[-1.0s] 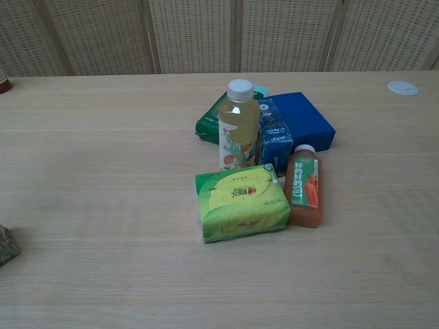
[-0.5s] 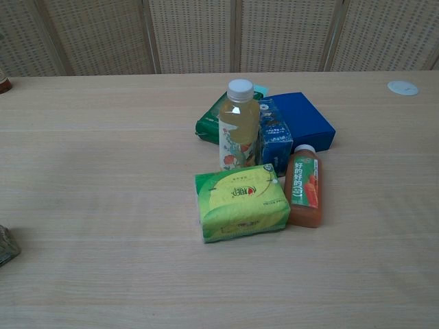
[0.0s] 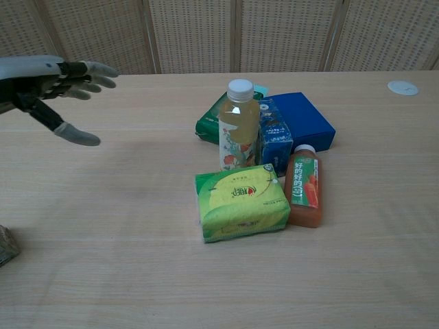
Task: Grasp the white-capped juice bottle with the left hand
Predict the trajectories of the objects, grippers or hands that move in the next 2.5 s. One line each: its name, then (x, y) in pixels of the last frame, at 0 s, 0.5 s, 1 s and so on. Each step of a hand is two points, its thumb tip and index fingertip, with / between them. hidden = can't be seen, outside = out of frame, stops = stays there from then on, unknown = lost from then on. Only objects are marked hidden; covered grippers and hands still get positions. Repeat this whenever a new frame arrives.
white-capped yellow juice bottle: (239, 129) (239, 129) (239, 129) (237, 126) (224, 92) hidden
left robot hand: (98, 142)/(117, 73) (197, 133)/(198, 74) (244, 133)/(239, 89) (256, 124)/(247, 100) (241, 80)/(226, 60) outside

